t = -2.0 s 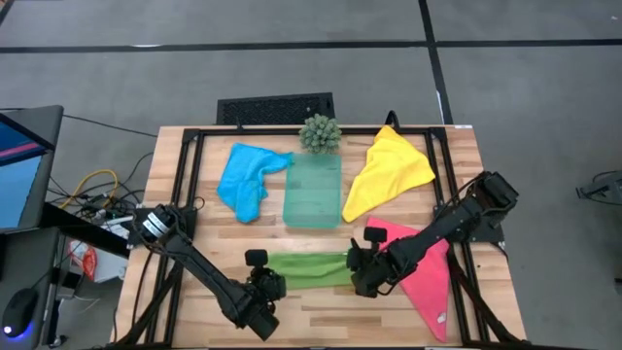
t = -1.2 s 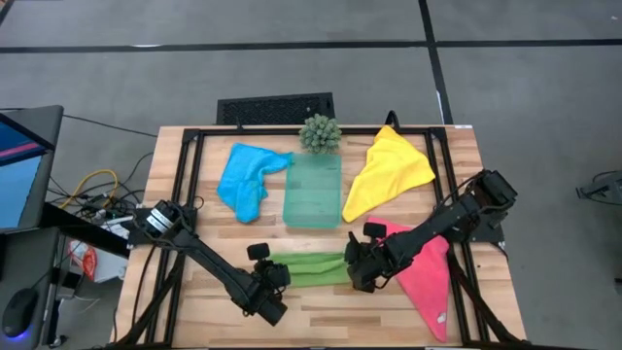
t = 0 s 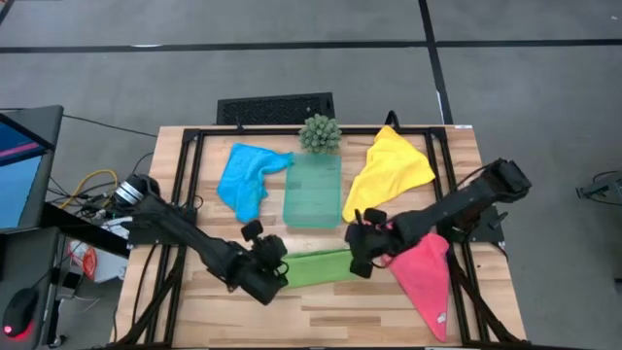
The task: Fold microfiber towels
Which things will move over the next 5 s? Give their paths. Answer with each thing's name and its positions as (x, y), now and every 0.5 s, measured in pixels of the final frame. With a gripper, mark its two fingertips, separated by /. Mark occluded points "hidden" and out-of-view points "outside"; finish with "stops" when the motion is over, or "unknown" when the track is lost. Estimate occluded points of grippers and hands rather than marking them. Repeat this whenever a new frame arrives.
robot's left gripper: (284, 248)/(286, 251) (292, 258)/(292, 258) (293, 258)/(293, 258) (287, 278)/(287, 278) (285, 281)/(285, 281) (282, 283)/(282, 283) (285, 279)/(285, 279) (300, 260)/(300, 260) (308, 260)/(308, 260) stops
robot's right gripper: (351, 250)/(354, 240) (353, 253)/(355, 247) (354, 252)/(356, 246) (348, 256)/(350, 249) (352, 270)/(354, 264) (351, 269)/(354, 263) (334, 259)/(336, 252) (329, 253)/(332, 248) (329, 253)/(332, 248) (320, 257)/(323, 251) (318, 256)/(322, 250)

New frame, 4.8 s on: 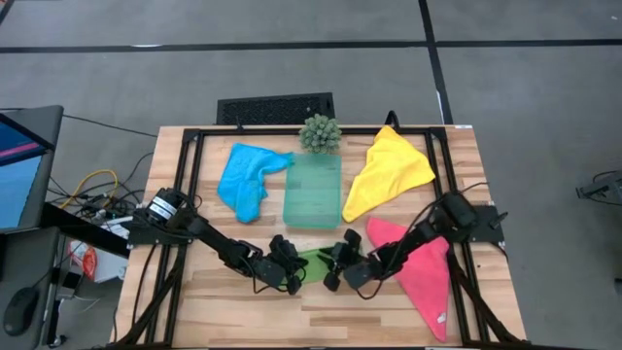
robot's right gripper: (318, 255)/(321, 249) (318, 257)/(321, 251) (332, 251)/(335, 246) (345, 246)/(348, 243) (331, 270)/(333, 266) (329, 274)/(330, 270) (353, 258)/(359, 252) (357, 256)/(368, 249) stops

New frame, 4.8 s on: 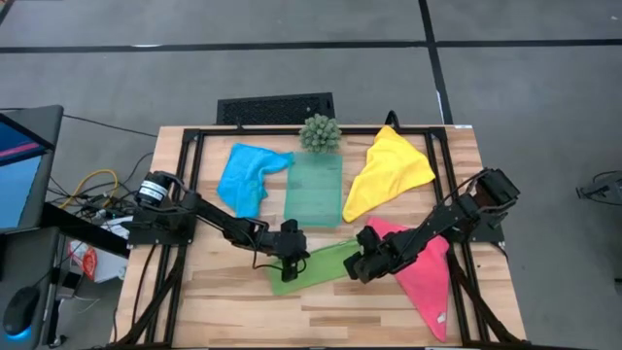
green microfiber towel: (318, 266) (318, 266) (318, 266) (316, 266) (315, 266) (312, 266) (308, 266) (305, 266) stops
robot's left gripper: (310, 255)/(310, 255) (310, 253)/(310, 253) (310, 253)/(310, 253) (311, 259)/(311, 259) (310, 257)/(310, 257) (310, 257)/(310, 257) (310, 255)/(310, 255) (297, 264)/(297, 264) (280, 275)/(280, 275) (288, 283)/(288, 283) (304, 272)/(304, 272)
robot's right gripper: (355, 258)/(366, 251) (356, 259)/(367, 252) (357, 259)/(367, 252) (357, 259)/(367, 252) (360, 259)/(367, 254) (347, 263)/(348, 262) (330, 265)/(331, 265) (326, 265)/(327, 264) (319, 267)/(319, 266) (319, 267)/(319, 266) (316, 271)/(316, 270)

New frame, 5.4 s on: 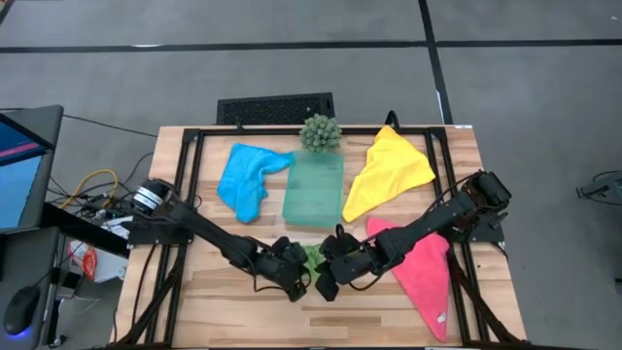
robot's left gripper: (308, 271)/(308, 271) (282, 269)/(282, 269) (280, 268)/(280, 268) (282, 267)/(282, 267) (283, 266)/(283, 266) (283, 266)/(283, 266) (284, 266)/(284, 266) stops
robot's right gripper: (316, 269)/(316, 268) (314, 263)/(314, 262) (309, 257)/(310, 256) (299, 265)/(300, 264) (293, 267)/(294, 265) (292, 267)/(294, 264) (289, 266)/(295, 257) (305, 283)/(305, 270) (298, 293)/(296, 276) (298, 286)/(297, 270) (299, 283)/(298, 271)

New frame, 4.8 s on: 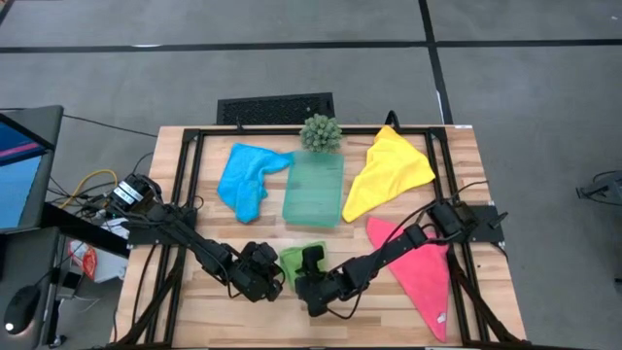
robot's left gripper: (282, 271)/(282, 271) (282, 270)/(282, 270) (279, 276)/(279, 276) (275, 275)/(275, 275) (285, 269)/(285, 269) (286, 257)/(286, 257) (283, 257)/(283, 257) (279, 257)/(279, 257) (278, 255)/(278, 255) (288, 270)/(288, 270) (285, 268)/(285, 268)
robot's right gripper: (299, 286)/(297, 270) (297, 279)/(297, 274) (288, 259)/(289, 258) (287, 265)/(287, 264) (285, 263)/(285, 262) (285, 267)/(286, 265) (284, 269)/(285, 267) (283, 273)/(283, 268) (283, 280)/(285, 265) (308, 282)/(311, 272) (308, 290)/(309, 283)

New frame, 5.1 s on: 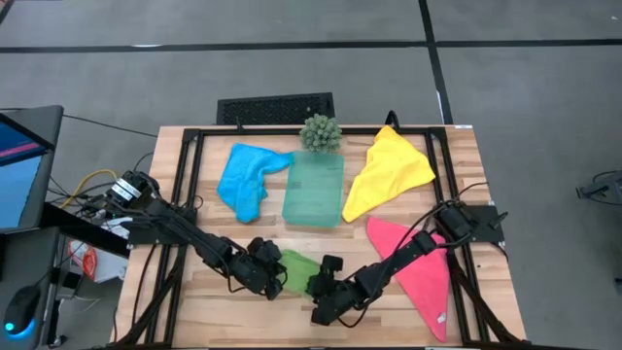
green microfiber towel: (301, 273) (299, 266) (301, 264) (303, 262) stops
robot's left gripper: (286, 270)/(286, 270) (291, 281)/(291, 281) (286, 272)/(286, 272) (288, 271)/(288, 271) (298, 256)/(298, 256) (300, 255)/(300, 255) (301, 265)/(301, 265) (287, 264)/(287, 264) (278, 246)/(288, 254) (281, 251)/(292, 261) (288, 258)/(291, 261)
robot's right gripper: (307, 289)/(309, 282) (304, 281)/(306, 274) (303, 282)/(305, 275) (306, 282)/(309, 275) (311, 259)/(315, 253) (321, 260)/(324, 253) (319, 255)/(323, 247) (321, 261)/(327, 246) (337, 272)/(344, 257) (343, 274)/(353, 259) (344, 274)/(354, 260)

